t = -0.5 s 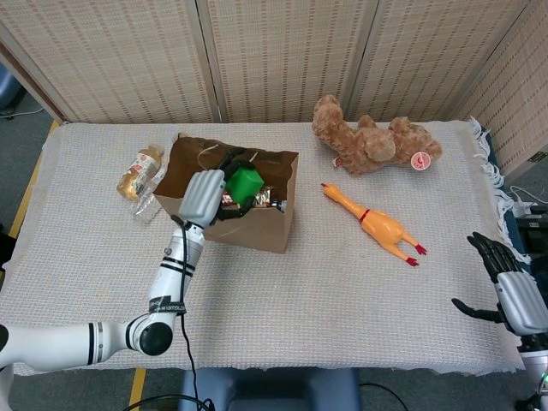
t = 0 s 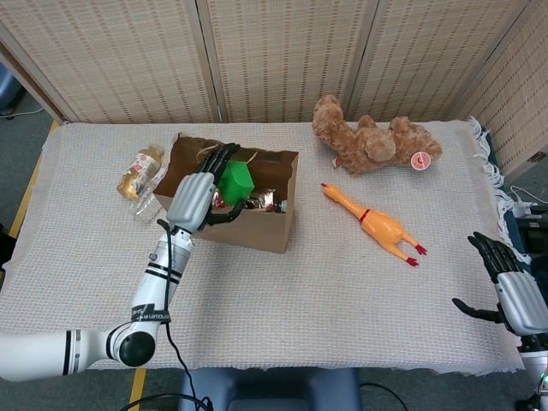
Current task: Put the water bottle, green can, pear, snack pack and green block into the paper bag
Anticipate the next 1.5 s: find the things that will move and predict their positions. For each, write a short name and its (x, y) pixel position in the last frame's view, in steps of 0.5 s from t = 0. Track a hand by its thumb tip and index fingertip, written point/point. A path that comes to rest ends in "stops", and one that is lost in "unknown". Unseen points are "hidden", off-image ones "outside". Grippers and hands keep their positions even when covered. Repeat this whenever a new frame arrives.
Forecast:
green block: (234, 182) (227, 177) (243, 182) (247, 184)
left robot hand: (242, 200)/(239, 146) (247, 205)/(241, 148) (167, 191)/(162, 140) (96, 264)/(94, 220)

